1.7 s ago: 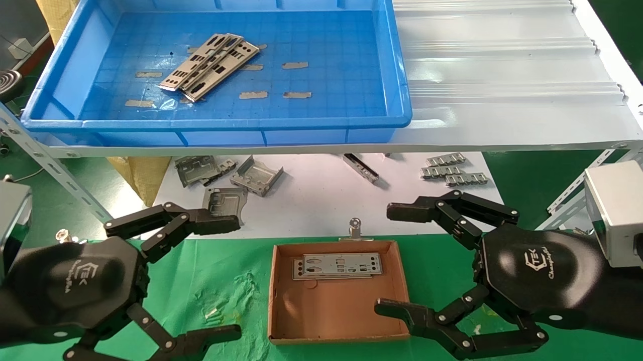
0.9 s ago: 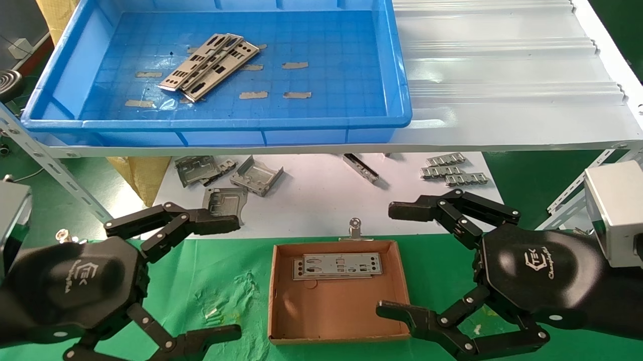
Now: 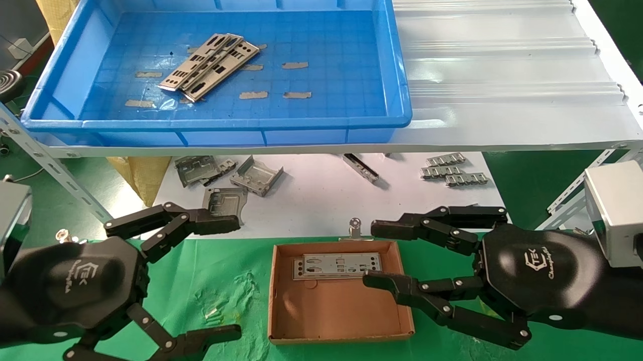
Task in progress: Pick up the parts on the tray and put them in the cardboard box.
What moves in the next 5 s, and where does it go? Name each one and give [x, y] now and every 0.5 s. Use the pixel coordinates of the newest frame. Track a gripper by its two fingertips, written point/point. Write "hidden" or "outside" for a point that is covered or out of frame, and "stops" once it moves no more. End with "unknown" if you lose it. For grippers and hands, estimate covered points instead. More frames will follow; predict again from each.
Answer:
metal I/O shield plate: [193, 62] [193, 62] [193, 62] [193, 62] [193, 62] [193, 62] [196, 52] [199, 39] [219, 58] [263, 126] [305, 195]
robot's left gripper: [232, 322]/[232, 235] [245, 237]/[236, 165] [252, 55]/[225, 22] [234, 35]/[200, 18] [228, 49]/[195, 36] [225, 49]/[194, 39] [228, 52]/[206, 45] [227, 34]/[214, 30] [256, 17]/[245, 8] [300, 73]/[294, 55] [324, 202]/[322, 181]
robot's right gripper: [371, 285]/[375, 227] [366, 264]/[368, 244] [366, 256]/[367, 251] [366, 256]/[367, 251] [366, 256]/[367, 251] [366, 256]/[367, 251] [366, 256]/[367, 251] [366, 256]/[367, 251] [366, 256]/[367, 251] [366, 256]/[367, 251] [366, 261]/[368, 246]

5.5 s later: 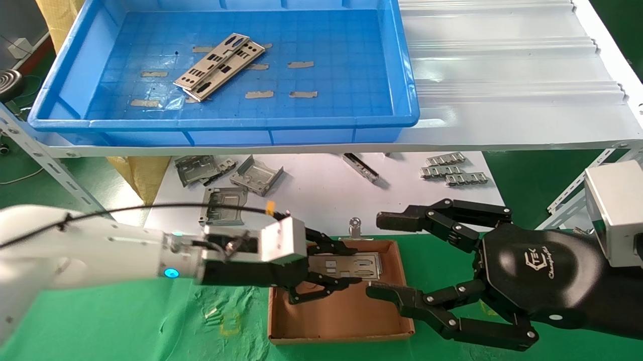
robot's left gripper: [354, 268]/[352, 250] [364, 278]/[363, 262] [363, 278]/[361, 261] [369, 283]/[364, 254] [369, 305]/[360, 255] [352, 292]/[341, 239] [319, 275]/[308, 220] [282, 274]/[273, 212] [246, 300]/[242, 223] [229, 329]/[230, 239] [231, 324]/[231, 236]
robot's right gripper: [369, 281]/[373, 230] [378, 302]/[383, 216] [383, 310]/[388, 211] stops

